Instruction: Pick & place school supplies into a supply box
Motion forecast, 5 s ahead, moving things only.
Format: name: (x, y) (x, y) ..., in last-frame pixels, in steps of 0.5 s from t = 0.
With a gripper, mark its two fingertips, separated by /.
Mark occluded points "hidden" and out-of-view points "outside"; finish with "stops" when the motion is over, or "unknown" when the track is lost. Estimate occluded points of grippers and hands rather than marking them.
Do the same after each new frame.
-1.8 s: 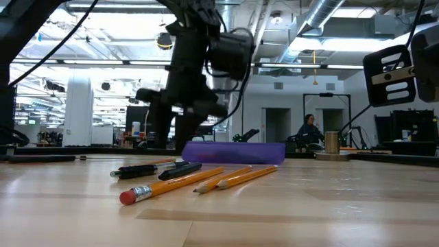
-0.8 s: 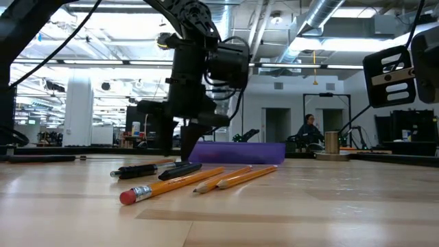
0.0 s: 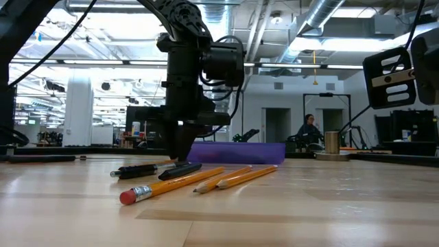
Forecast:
yellow pencil: (147, 165) (124, 165) (105, 119) (154, 102) (182, 113) (195, 117) (206, 119) (217, 122) (226, 123) hidden hidden
robot's left gripper: (167, 171)/(171, 173) (168, 171)/(169, 171) (168, 135)/(169, 135) (205, 106)/(206, 106) (224, 110)/(224, 110) (235, 106)/(235, 106) (264, 76)/(264, 76) (263, 104)/(264, 104) (262, 109)/(262, 109) (261, 110)/(262, 110) (256, 112)/(258, 112)
robot's right gripper: outside/(438, 60) outside/(438, 60) outside/(438, 60) outside (427, 99)/(399, 103) (369, 107)/(351, 110) (366, 113)/(349, 115) (364, 124)/(348, 125) (367, 131)/(351, 132) stops

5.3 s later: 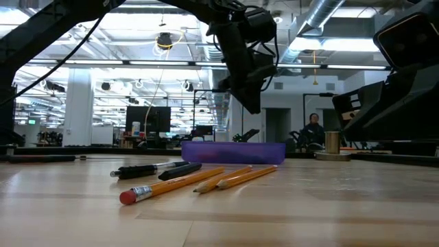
robot's left gripper: (255, 112)/(259, 112) (240, 90)/(246, 88) outside outside outside (144, 97)/(146, 92) (148, 104)/(149, 101) (128, 93)/(119, 85) outside outside outside
robot's right gripper: (368, 134)/(352, 136) (368, 134)/(352, 136) (352, 117)/(339, 122) (321, 58)/(309, 70) (237, 42)/(231, 50) (207, 99)/(206, 102) (220, 96)/(223, 101) (233, 99)/(238, 104) (251, 94)/(254, 96) (225, 105)/(229, 107) (249, 123)/(261, 127)

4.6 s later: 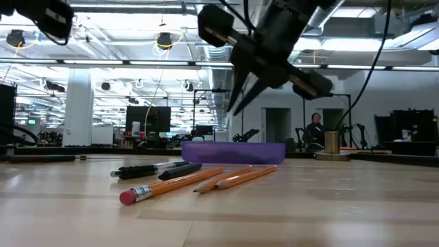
yellow pencil: (246, 177) (246, 177) (246, 177) (246, 177) (246, 177) (248, 177) (280, 179) (308, 171) (294, 140) (266, 107) (249, 114)
robot's left gripper: outside outside outside outside outside outside outside outside outside outside (74, 18)/(59, 6)
robot's right gripper: (231, 111)/(235, 113) (253, 127)/(269, 133) (254, 152)/(282, 159) (265, 156)/(288, 160) (266, 178)/(290, 181) (278, 182)/(295, 183) (287, 181)/(291, 182) (288, 179)/(288, 179) (275, 129)/(275, 129) (239, 101)/(239, 101) (215, 98)/(215, 98)

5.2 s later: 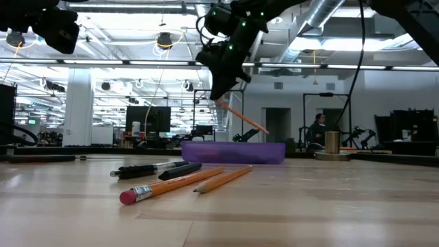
yellow pencil: (242, 117) (246, 132) hidden hidden hidden hidden hidden hidden hidden hidden hidden
yellow pencil: (222, 180) (222, 180) (222, 180) (222, 180) (222, 180) (222, 180) (222, 180) (222, 180) (232, 180) (258, 182) (279, 183)
robot's left gripper: (75, 16)/(60, 5) (75, 17)/(59, 6) (74, 17)/(59, 6) (72, 16)/(55, 3) (56, 6)/outside outside outside outside (53, 0)/outside (53, 6)/outside (52, 13)/outside
robot's right gripper: (212, 100)/(212, 100) (216, 118)/(217, 118) (213, 119)/(219, 120) (215, 113)/(227, 118) (231, 112)/(249, 116) (245, 137)/(264, 141) (231, 139)/(248, 143) (234, 140)/(251, 144) (233, 167)/(251, 170) (241, 181)/(260, 183) (251, 180)/(259, 181)

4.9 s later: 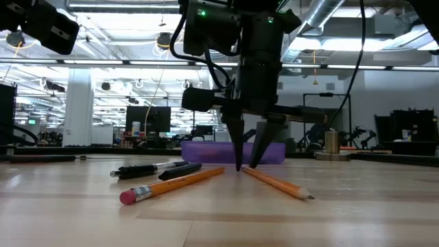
yellow pencil: (278, 183) (284, 183) (324, 157) (289, 167) (303, 169) (305, 169) (305, 169) (305, 169) (307, 169) (301, 155) (283, 123)
robot's left gripper: (52, 12)/outside (52, 12)/outside (52, 12)/outside (52, 12)/outside (52, 13)/outside (53, 15)/(30, 2) (58, 20)/(36, 6) (68, 26)/(50, 14) (68, 28)/(49, 16) stops
robot's right gripper: (248, 180)/(259, 181) (253, 179)/(255, 179) (272, 144)/(272, 144) (252, 115)/(253, 115) (252, 118)/(252, 118) (271, 117)/(271, 117) (331, 114)/(331, 114) (296, 154)/(305, 153) (299, 181)/(314, 178) (309, 174)/(310, 174) (275, 125)/(275, 125)

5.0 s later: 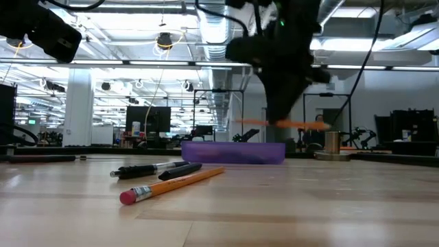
yellow pencil: (283, 123) (250, 104) (239, 122) (252, 138) (258, 145) (258, 145) (258, 145) (257, 145) (254, 144) (251, 142) hidden
robot's right gripper: (275, 125)/(275, 125) (246, 104)/(246, 104) (237, 120)/(237, 120) (243, 135)/(243, 135) (268, 136)/(268, 136) (255, 136)/(259, 135) (254, 143)/(262, 140) (256, 150)/(261, 147) (257, 149)/(258, 149) (245, 138)/(246, 138) (239, 134)/(242, 133)

